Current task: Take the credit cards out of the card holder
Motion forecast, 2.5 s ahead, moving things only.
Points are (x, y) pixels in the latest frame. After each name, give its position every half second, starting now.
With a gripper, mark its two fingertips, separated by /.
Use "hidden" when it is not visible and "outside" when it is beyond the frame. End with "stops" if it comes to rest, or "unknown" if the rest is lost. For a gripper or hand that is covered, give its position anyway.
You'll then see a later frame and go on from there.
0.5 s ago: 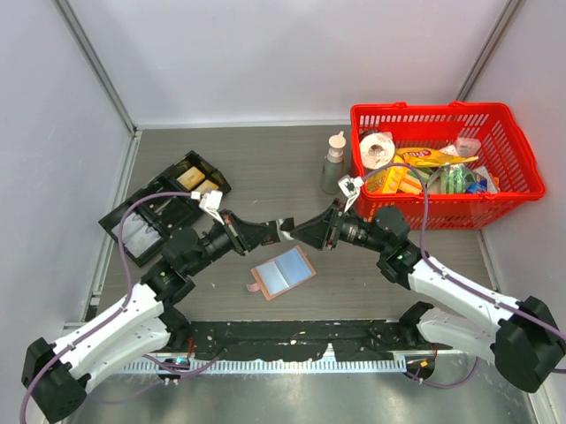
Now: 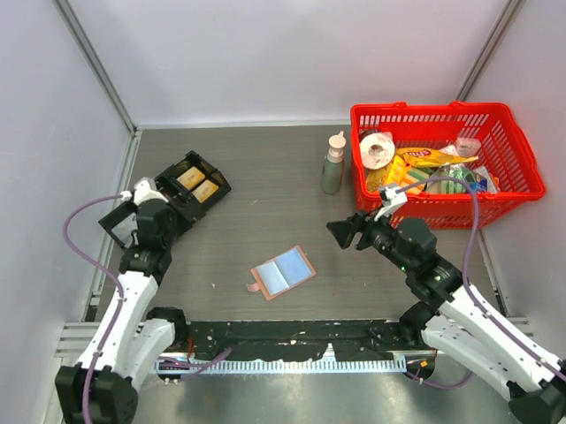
robot's left gripper: (190, 208)/(190, 208) (169, 193)/(169, 193) (161, 206)/(178, 190) (131, 195)/(158, 174) (116, 245)/(146, 223) (117, 253)/(147, 230)
robot's right gripper: (328, 224)/(346, 218) (370, 224)/(392, 220) (383, 225)/(408, 221) (409, 222)/(437, 222) (421, 223)/(450, 226) (423, 222)/(452, 227)

